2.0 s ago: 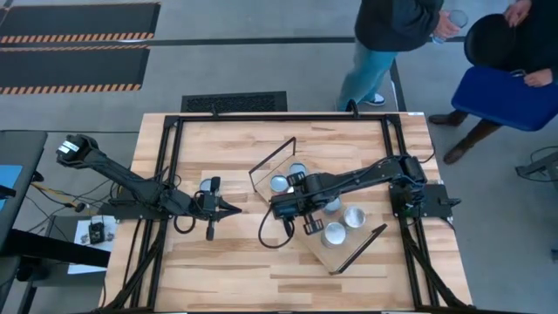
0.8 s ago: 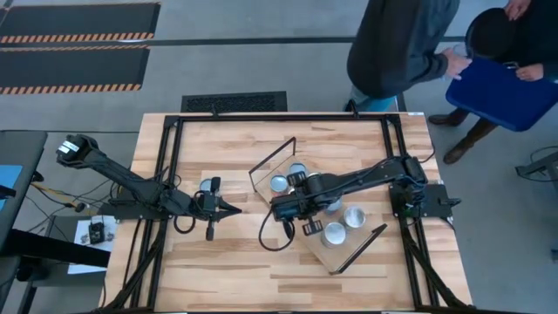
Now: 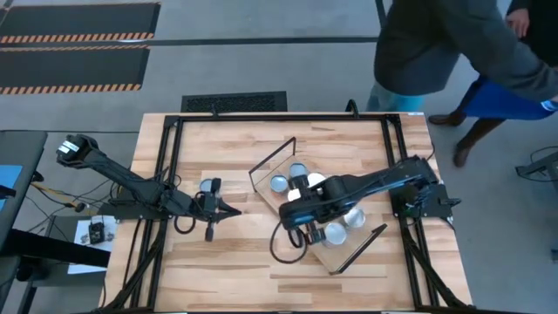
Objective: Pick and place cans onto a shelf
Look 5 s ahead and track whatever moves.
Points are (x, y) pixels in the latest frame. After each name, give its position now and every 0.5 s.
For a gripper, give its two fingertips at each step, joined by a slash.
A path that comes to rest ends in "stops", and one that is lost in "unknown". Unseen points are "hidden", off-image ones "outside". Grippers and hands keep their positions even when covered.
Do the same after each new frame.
small can with silver-blue lid: (208, 188) (208, 188) (208, 188) (208, 188) (210, 188) (217, 198) (253, 232) (274, 242) stops
robot's left gripper: (241, 213)/(241, 213) (241, 214)/(241, 214) (239, 215)/(239, 215) (213, 198)/(215, 202) (210, 188)/(213, 195) (220, 203)/(220, 203) (256, 245)/(256, 245) (277, 249)/(277, 249) (275, 246)/(274, 250) (265, 252)/(265, 253) (248, 231)/(248, 231)
robot's right gripper: (296, 213)/(296, 212) (287, 224)/(287, 224) (302, 214)/(302, 213) (310, 220)/(310, 219) (311, 221)/(311, 220) (311, 221)/(311, 220) (311, 221)/(311, 220) (311, 221)/(311, 220) (312, 222)/(311, 220) (305, 217)/(305, 216) (282, 246)/(281, 243)

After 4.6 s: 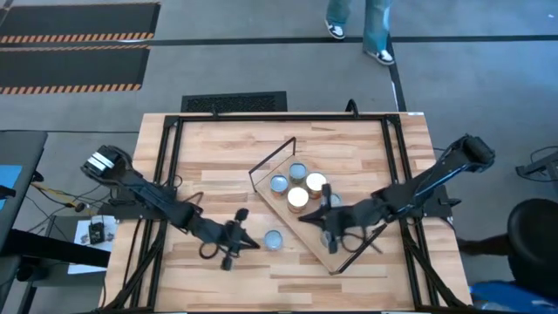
robot's left gripper: (261, 248)/(261, 248) (246, 227)/(246, 227) (243, 223)/(243, 223) stops
robot's right gripper: (299, 220)/(299, 220) (279, 250)/(278, 246) (276, 254)/(273, 244) (278, 252)/(277, 247) (284, 247)/(284, 246) (300, 238)/(300, 237) (308, 225)/(308, 225) (309, 225)/(309, 224) (311, 225)/(312, 221) (310, 225)/(312, 218) (307, 226)/(306, 226)

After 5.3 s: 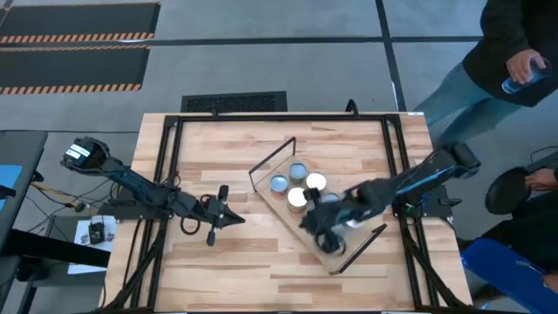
robot's left gripper: (245, 221)/(245, 222) (244, 198)/(244, 198) (236, 187)/(236, 187) (232, 184)/(232, 184) (223, 179)/(223, 179) stops
robot's right gripper: (300, 229)/(300, 228) (317, 194)/(317, 194) (335, 184)/(335, 184) (351, 179)/(351, 179) (349, 176)/(349, 175) (348, 172)/(348, 171) stops

